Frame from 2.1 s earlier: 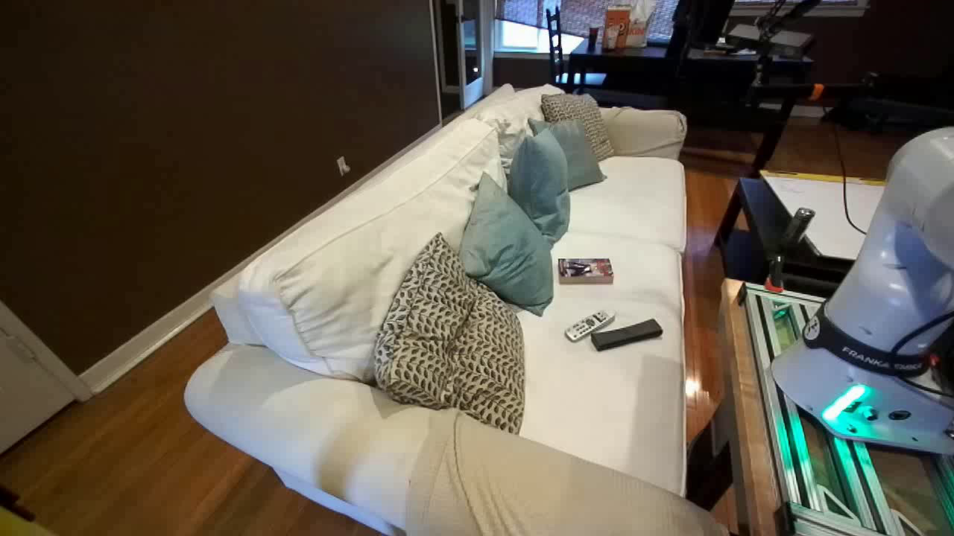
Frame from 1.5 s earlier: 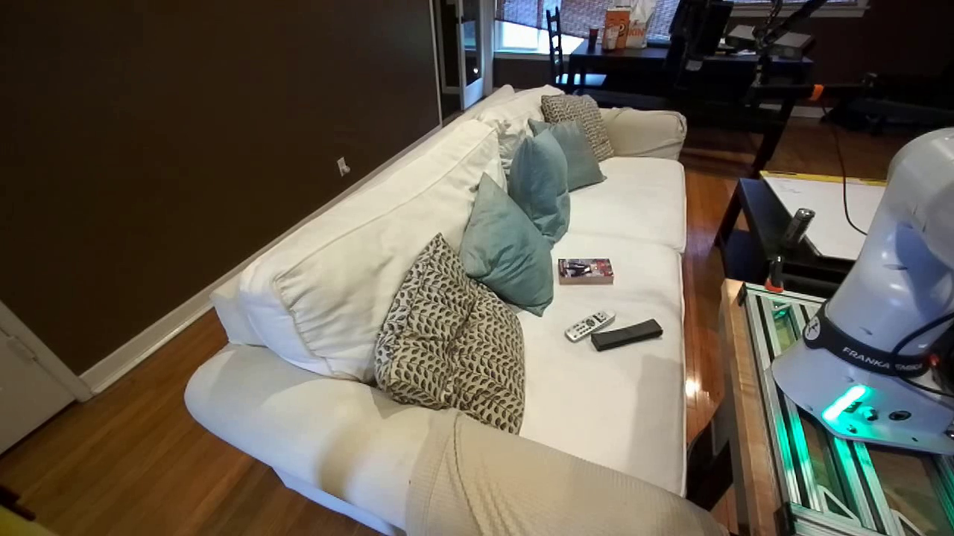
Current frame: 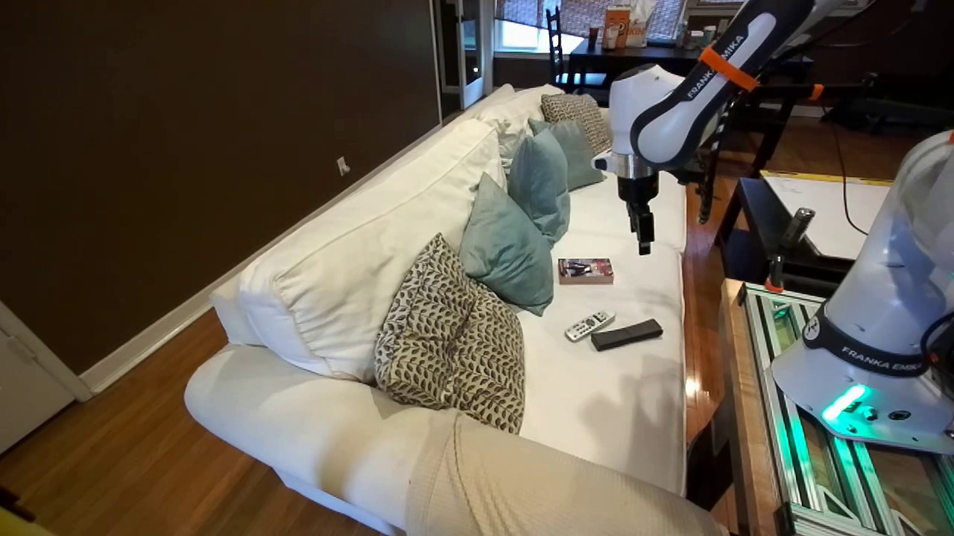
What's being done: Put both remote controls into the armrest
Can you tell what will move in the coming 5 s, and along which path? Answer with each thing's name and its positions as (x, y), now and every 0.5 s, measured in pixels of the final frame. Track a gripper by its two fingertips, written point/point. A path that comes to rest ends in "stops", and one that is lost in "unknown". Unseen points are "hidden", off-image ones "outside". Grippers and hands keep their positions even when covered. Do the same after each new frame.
gripper: (636, 232)/(644, 253) (635, 233)/(644, 254) (621, 230)/(629, 252) (596, 253)/(604, 275) (591, 251)/(599, 272) (587, 260)/(595, 282) (587, 282)/(595, 304) (583, 293)/(591, 315) (584, 304)/(593, 325) stops

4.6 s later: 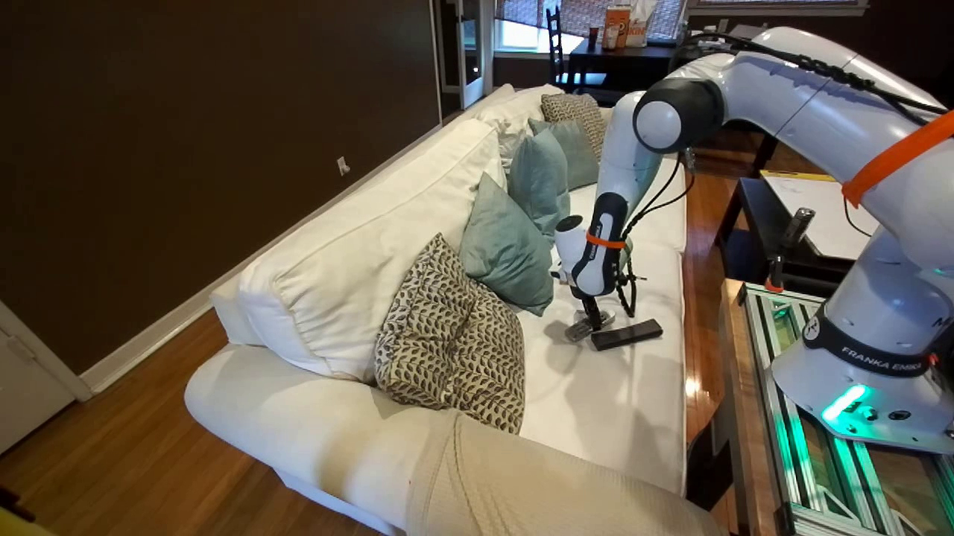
silver remote control: (589, 325) (588, 325) (586, 323) (576, 322) (551, 322) (526, 323) (516, 334) (506, 344) (496, 354) (476, 372) (470, 400)
gripper: (588, 308)/(597, 328) (588, 309)/(597, 329) (587, 315)/(593, 329) (579, 316)/(585, 328) (551, 309)/(559, 320) (521, 320)/(535, 332) (508, 332)/(526, 342) (508, 332)/(526, 341) (488, 349)/(510, 356) (462, 367)/(487, 370) (454, 398)/(481, 397)

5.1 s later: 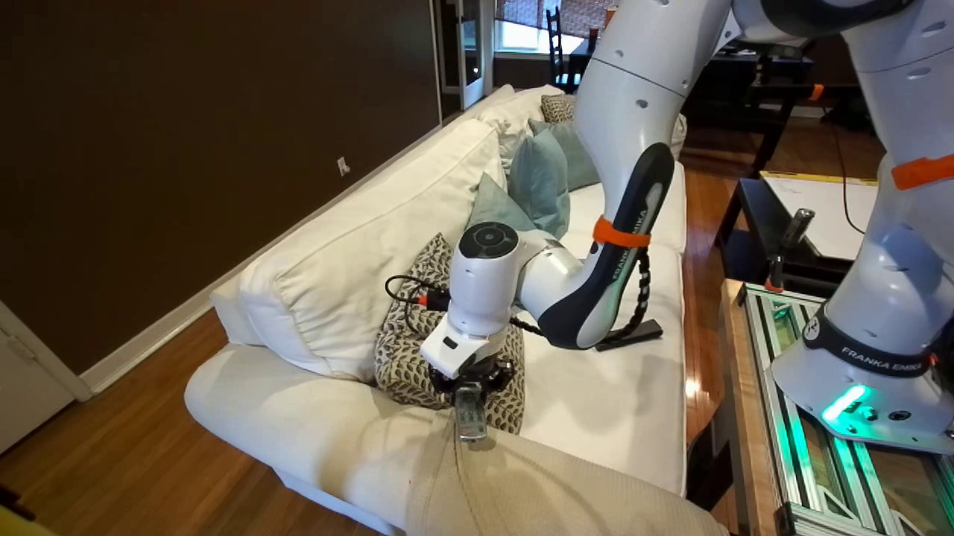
silver remote control: (470, 404) (465, 410) (458, 421) (448, 437) (442, 443) stops
gripper: (454, 401)/(480, 399) (457, 407)/(484, 407) (447, 415)/(474, 416) (437, 429)/(464, 431) (432, 434)/(458, 437) (421, 433)/(461, 437) (417, 414)/(461, 419) (440, 380)/(484, 389) (510, 359)/(551, 371) (562, 332)/(600, 346) (564, 332)/(602, 346)

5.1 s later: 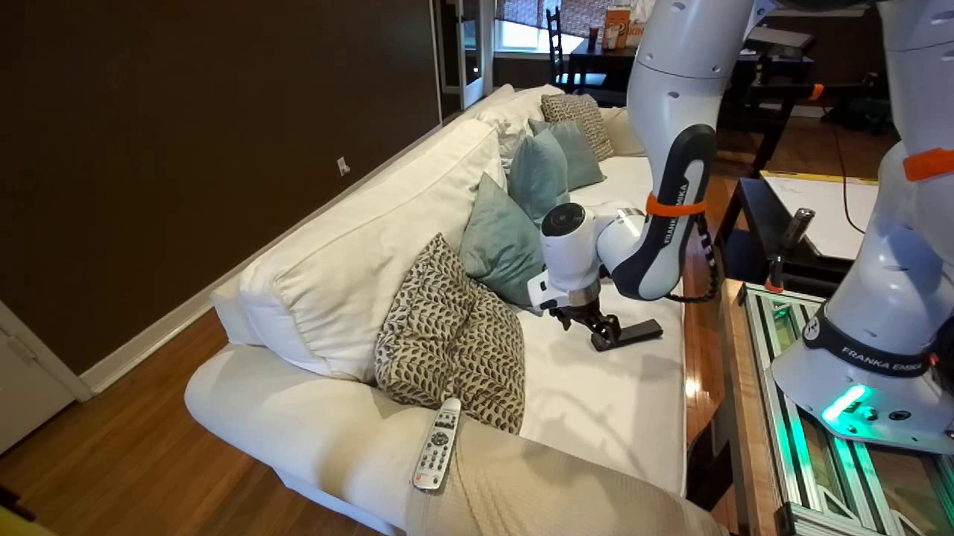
black remote control: (626, 335) (626, 335) (626, 335) (626, 335) (626, 335) (626, 335) (625, 335) (600, 329) (577, 332) (555, 339) (538, 350)
gripper: (568, 328)/(604, 344) (600, 316)/(628, 336) (622, 309)/(645, 329) (623, 310)/(643, 330) (614, 318)/(633, 339) (609, 324)/(624, 342) (611, 330)/(621, 342) (590, 326)/(600, 339) (557, 329)/(571, 343) (541, 343)/(560, 356) (515, 356)/(538, 366)

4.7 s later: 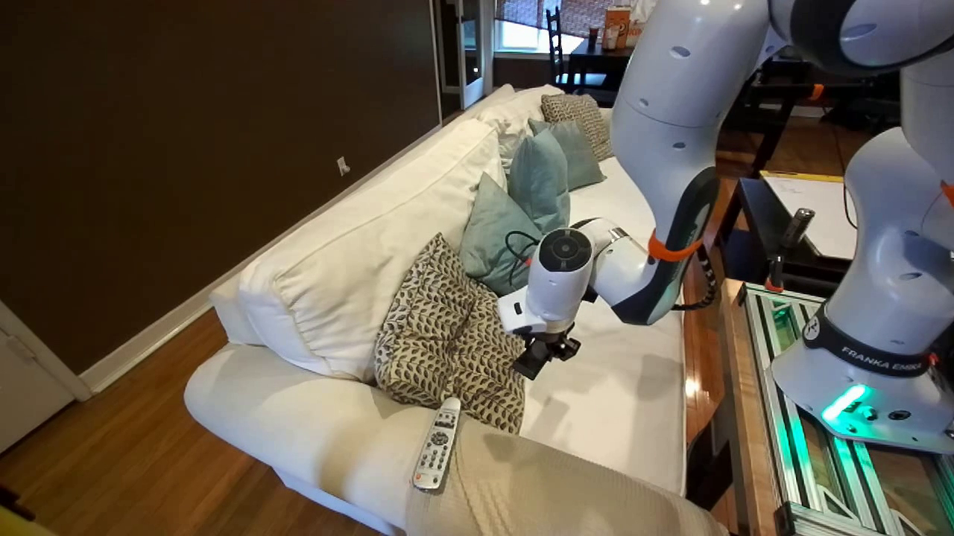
black remote control: (544, 342) (533, 356) (522, 369) (511, 404) (501, 442) (493, 447) (486, 452) (485, 457) stops
gripper: (529, 347)/(550, 358) (506, 373)/(531, 380) (503, 376)/(528, 383) (485, 397)/(512, 403) (481, 449)/(512, 454) (479, 458)/(510, 463) (468, 458)/(498, 463) (464, 461)/(511, 467) (465, 447)/(519, 456) (469, 406)/(519, 429) (480, 375)/(525, 409)

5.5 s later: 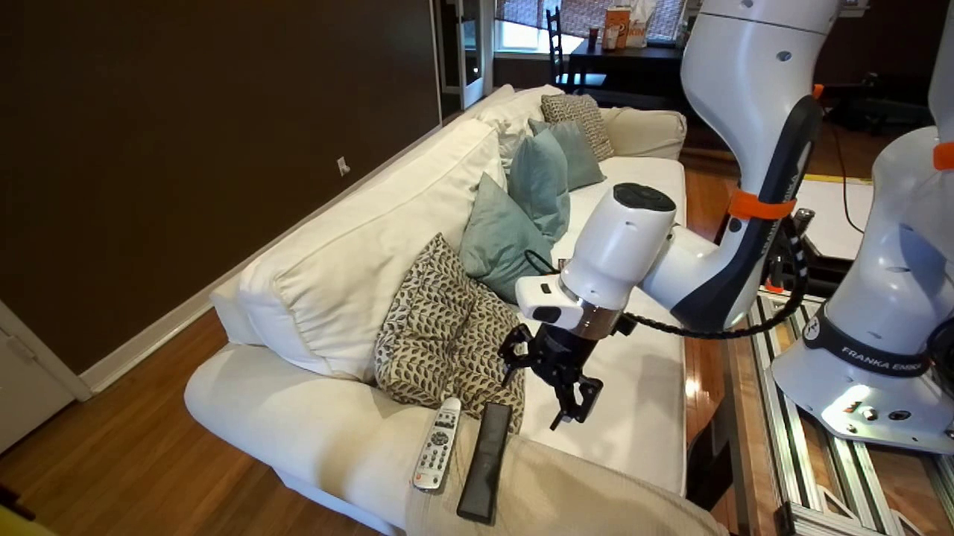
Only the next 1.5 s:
gripper: (507, 387)/(552, 425) (527, 383)/(570, 422) stops

